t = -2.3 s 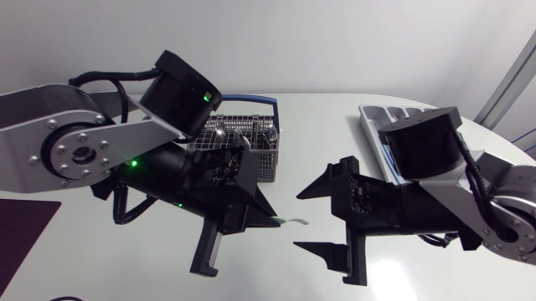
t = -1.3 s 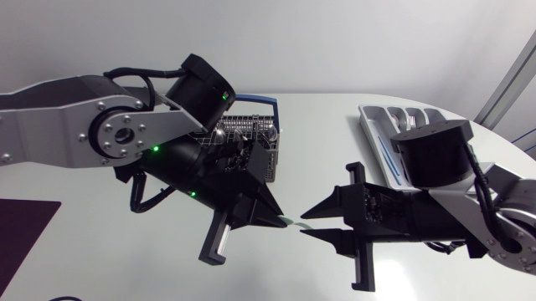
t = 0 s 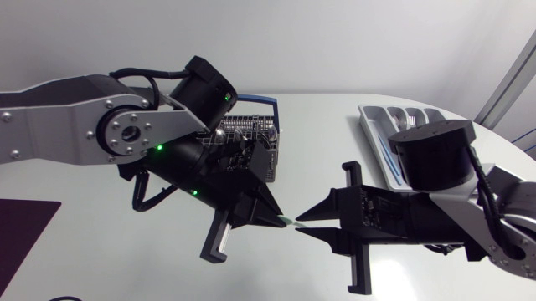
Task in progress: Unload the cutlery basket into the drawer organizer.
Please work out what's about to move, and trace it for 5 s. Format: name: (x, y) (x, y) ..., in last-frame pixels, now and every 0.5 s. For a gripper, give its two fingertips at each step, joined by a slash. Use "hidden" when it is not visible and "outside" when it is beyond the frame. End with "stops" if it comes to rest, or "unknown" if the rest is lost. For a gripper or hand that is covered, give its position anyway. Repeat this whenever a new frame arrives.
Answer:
light green plastic spoon: (295, 223) (295, 223) (295, 223) (295, 222) (295, 222) (316, 207) (356, 181) (401, 161) (438, 157) (453, 166) (451, 177)
robot's left gripper: (282, 233)/(282, 234) (282, 232)/(282, 233) (282, 232)/(282, 233) (282, 225)/(281, 230) (286, 194)/(280, 236) (262, 143)/(272, 181) (236, 129)/(251, 164) (225, 128)/(241, 163) (220, 131)/(236, 166) (221, 134)/(237, 170) (218, 136)/(234, 173)
robot's right gripper: (295, 232)/(296, 222) (292, 233)/(292, 223) (289, 226)/(289, 219) (288, 222)/(288, 221) (289, 223)/(289, 223) (315, 205)/(315, 205) (353, 179)/(353, 179) (403, 157)/(403, 157) (439, 160)/(439, 160) (451, 170)/(451, 170) (449, 184)/(449, 181)

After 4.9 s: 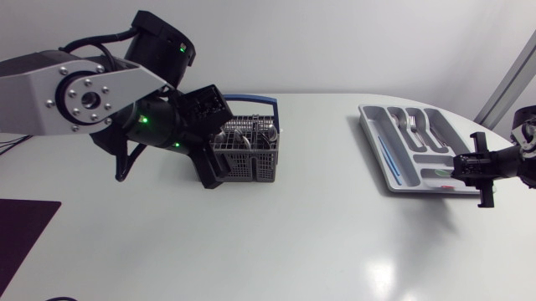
light green plastic spoon: (452, 176) (446, 185) stops
robot's left gripper: (219, 137)/(235, 173) (213, 134)/(230, 169) (201, 134)/(224, 163) (197, 139)/(220, 162) (194, 133)/(217, 150) (203, 138)/(222, 148) (207, 138)/(222, 142) (209, 139)/(219, 140) (212, 138)/(220, 138) (213, 136)/(221, 136) (215, 134)/(222, 134)
robot's right gripper: (451, 180)/(451, 179) (451, 186)/(450, 175) (438, 167)/(439, 153) (384, 159)/(388, 143) (329, 164)/(335, 147) (297, 164)/(305, 148) (283, 170)/(292, 153) (267, 175)/(275, 157) (256, 175)/(265, 159) (250, 176)/(258, 159) (244, 174)/(253, 157)

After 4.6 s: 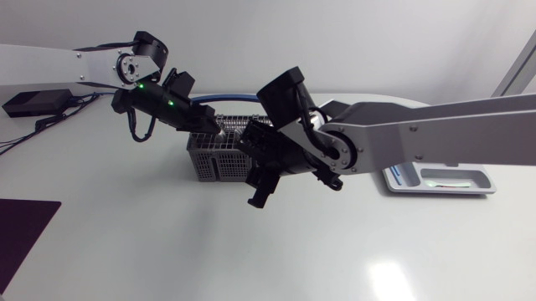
robot's left gripper: (214, 136)/(221, 136) (216, 134)/(223, 134) (217, 139)/(223, 139) (214, 140)/(221, 140) (216, 136)/(223, 136) (220, 136)/(226, 136) (219, 138)/(225, 138) (218, 139)/(224, 139) (221, 142)/(225, 142) (226, 142)/(227, 142) (225, 140)/(226, 140)

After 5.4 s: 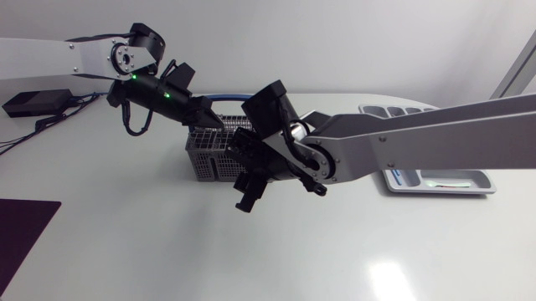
small metal spoon: (224, 140) (220, 130) (213, 120) (207, 106) (231, 137) (262, 178) (288, 213) (290, 223) stops
robot's left gripper: (223, 130)/(223, 130) (219, 120)/(220, 120) (208, 105)/(209, 104) (201, 96)/(201, 96) (229, 132)/(229, 133) (264, 176)/(264, 177) (280, 231)/(279, 233) (281, 235)/(281, 236) (284, 235)/(283, 236) (284, 234)/(283, 235) (282, 230)/(281, 235)
robot's right gripper: (239, 181)/(248, 164) (238, 183)/(247, 165) (238, 184)/(247, 166) (242, 173)/(255, 151) (259, 169)/(276, 141) (286, 202)/(300, 163) (289, 234)/(294, 188) (293, 242)/(293, 206) (291, 238)/(290, 217) (289, 234)/(288, 226) (287, 233)/(287, 233)

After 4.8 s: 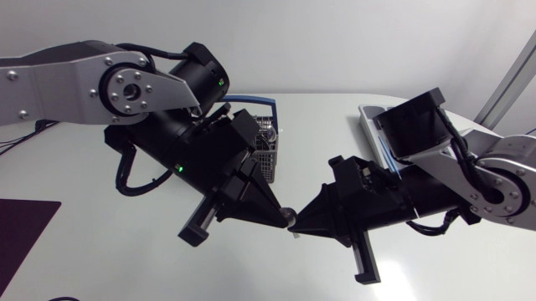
small metal spoon: (291, 222) (289, 225) (308, 207) (361, 188) (415, 172) (450, 170) (451, 183) stops
robot's left gripper: (284, 234)/(283, 236) (285, 206)/(278, 235) (264, 126)/(277, 149) (244, 126)/(262, 145) (237, 128)/(257, 145) (233, 130)/(254, 147) (227, 134)/(250, 148) (223, 136)/(247, 148) (223, 141)/(248, 152) stops
robot's right gripper: (288, 232)/(288, 230) (287, 236)/(287, 236) (310, 214)/(310, 214) (363, 185)/(363, 185) (415, 177)/(415, 177) (449, 173)/(449, 173) (458, 181)/(459, 174) (466, 173)/(469, 155) (421, 169)/(430, 147) (358, 169)/(369, 147) (317, 166)/(330, 144)

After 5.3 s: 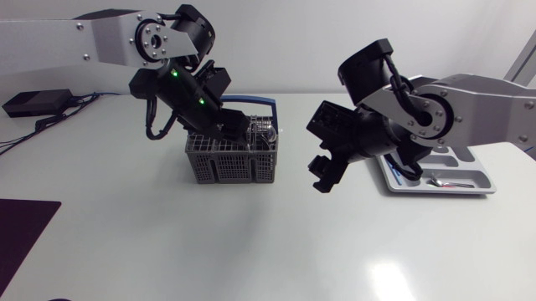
robot's left gripper: (221, 143)/(247, 150) (221, 134)/(254, 141) (221, 134)/(254, 142) (217, 134)/(252, 141) (227, 139)/(264, 140) (228, 147)/(264, 144) (232, 151)/(263, 144) (235, 146)/(260, 137) (237, 144)/(252, 138) (239, 146)/(249, 142) (240, 150)/(250, 146)
robot's right gripper: (310, 171)/(323, 149) (308, 172)/(321, 150) (309, 177)/(322, 155) (309, 178)/(322, 156) (308, 180)/(321, 158) (310, 185)/(322, 163) (311, 188)/(323, 166) stops

